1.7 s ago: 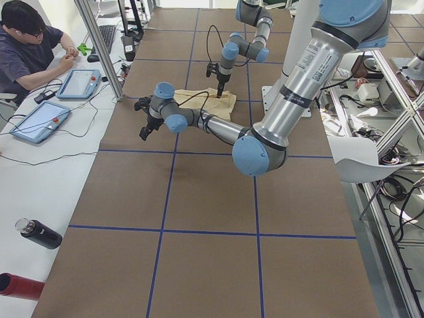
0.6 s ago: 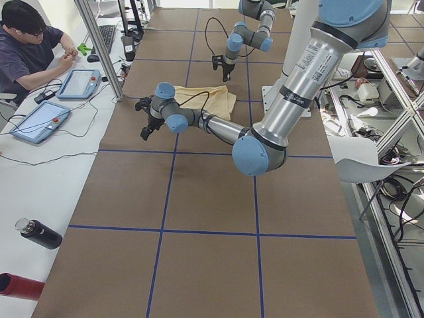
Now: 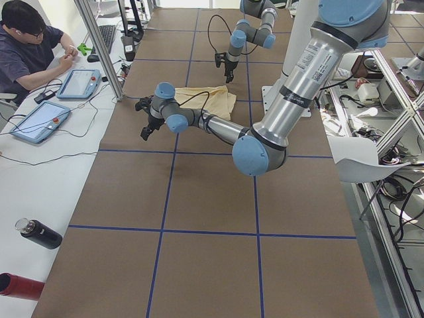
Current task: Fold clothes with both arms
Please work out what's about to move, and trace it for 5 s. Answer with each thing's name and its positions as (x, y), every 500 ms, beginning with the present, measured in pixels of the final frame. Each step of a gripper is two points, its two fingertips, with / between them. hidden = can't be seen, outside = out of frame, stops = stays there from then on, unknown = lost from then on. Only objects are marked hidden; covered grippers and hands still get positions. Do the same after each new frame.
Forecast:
robot's left gripper: (145, 139)/(157, 130) (146, 139)/(157, 130) (146, 140)/(157, 131) (146, 141)/(158, 132) (147, 141)/(158, 132) (147, 140)/(158, 131) (161, 132)/(170, 120) (205, 123)/(209, 109) (223, 121)/(224, 108) (224, 119)/(224, 110) (226, 121)/(227, 112)
robot's right gripper: (227, 82)/(226, 76) (217, 95)/(215, 86) (213, 94)/(211, 88) (213, 93)/(212, 89) (213, 86)/(213, 86) (217, 80)/(217, 78) (219, 80)/(217, 71) (222, 74)/(222, 67) stops

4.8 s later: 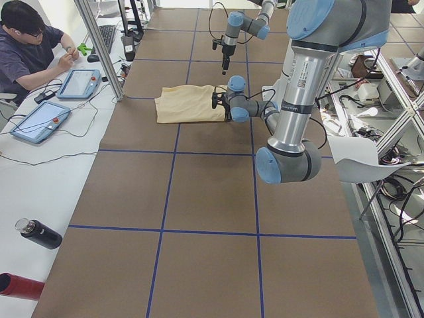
robot's left gripper: (226, 120)/(226, 112) (227, 120)/(227, 113) (227, 116)/(227, 116) (227, 116)/(227, 115) (227, 115)/(227, 115) (227, 115)/(227, 115) (227, 115)/(227, 115) (227, 115)/(227, 115) (227, 114)/(227, 114) (228, 111)/(228, 111) (240, 105)/(240, 104)
robot's right gripper: (223, 74)/(223, 67) (224, 74)/(223, 68) (225, 79)/(227, 72) (222, 88)/(229, 83) (221, 92)/(228, 88) (223, 93)/(230, 89) (225, 94)/(230, 91) (225, 95)/(229, 92) (227, 94)/(227, 94) (227, 92)/(227, 92) (242, 81)/(242, 81)

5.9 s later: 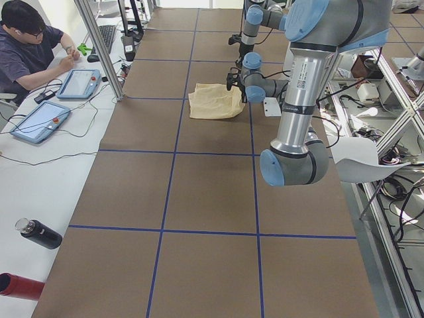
pale yellow shirt: (217, 101) (211, 101) (208, 101) (207, 101) stops
robot's left gripper: (243, 101)/(243, 100) (215, 97)/(216, 96) (202, 101)/(202, 101) (194, 108)/(194, 108) (187, 110)/(190, 103) (175, 118)/(184, 107) (174, 120)/(183, 109) (175, 123)/(184, 112) (175, 123)/(184, 112) (175, 123)/(184, 112) (179, 122)/(189, 111)
robot's right gripper: (240, 73)/(240, 73) (213, 74)/(214, 73) (201, 77)/(201, 77) (195, 83)/(196, 82) (190, 81)/(196, 77) (198, 88)/(205, 81) (207, 99)/(210, 90) (197, 101)/(199, 91) (178, 94)/(180, 84) (175, 92)/(177, 82) (179, 75)/(180, 66)

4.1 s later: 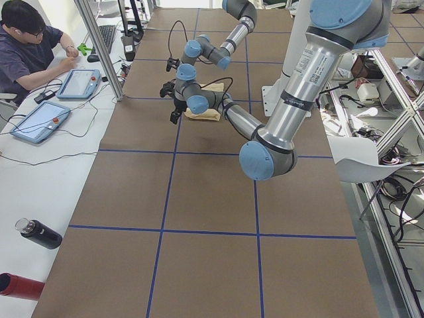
robot's left gripper: (175, 123)/(184, 112) (176, 123)/(185, 111) (178, 122)/(189, 112) (165, 142)/(180, 132) (163, 184)/(179, 170) (176, 210)/(190, 191) (180, 216)/(192, 195) (191, 221)/(199, 199) (201, 228)/(206, 205) stops
robot's right gripper: (176, 93)/(178, 83) (175, 90)/(177, 80) (184, 65)/(184, 57) (200, 35)/(198, 28) (216, 14)/(213, 8) (229, 4)/outside stops

